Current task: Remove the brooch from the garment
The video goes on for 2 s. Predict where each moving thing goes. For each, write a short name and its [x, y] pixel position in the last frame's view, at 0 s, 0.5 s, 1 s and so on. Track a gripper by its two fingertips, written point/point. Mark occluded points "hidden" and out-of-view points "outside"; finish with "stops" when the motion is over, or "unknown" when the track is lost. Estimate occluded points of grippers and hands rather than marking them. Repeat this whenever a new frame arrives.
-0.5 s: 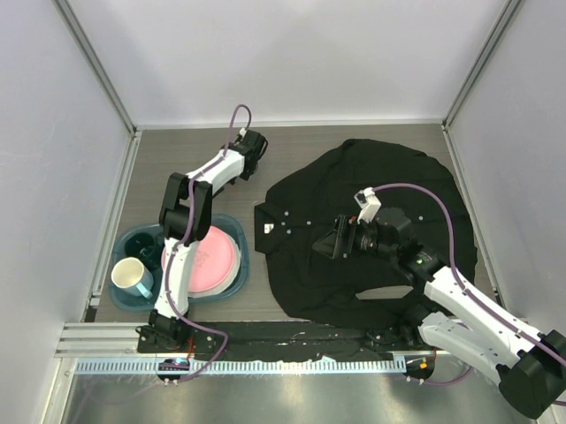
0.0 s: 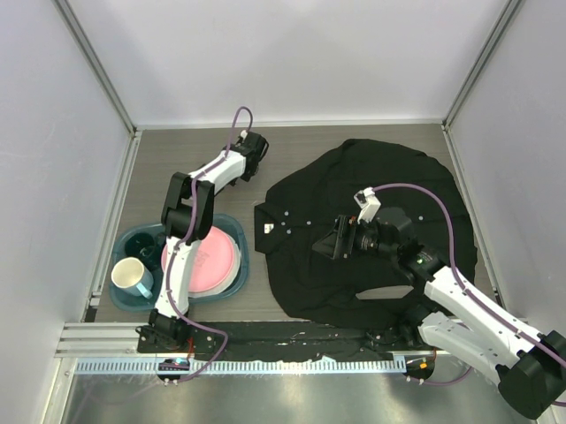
robot's left gripper: [209, 179]/[209, 179] [208, 177]/[210, 180] [206, 177]/[213, 182] [204, 170]/[217, 179] [209, 168]/[224, 176]

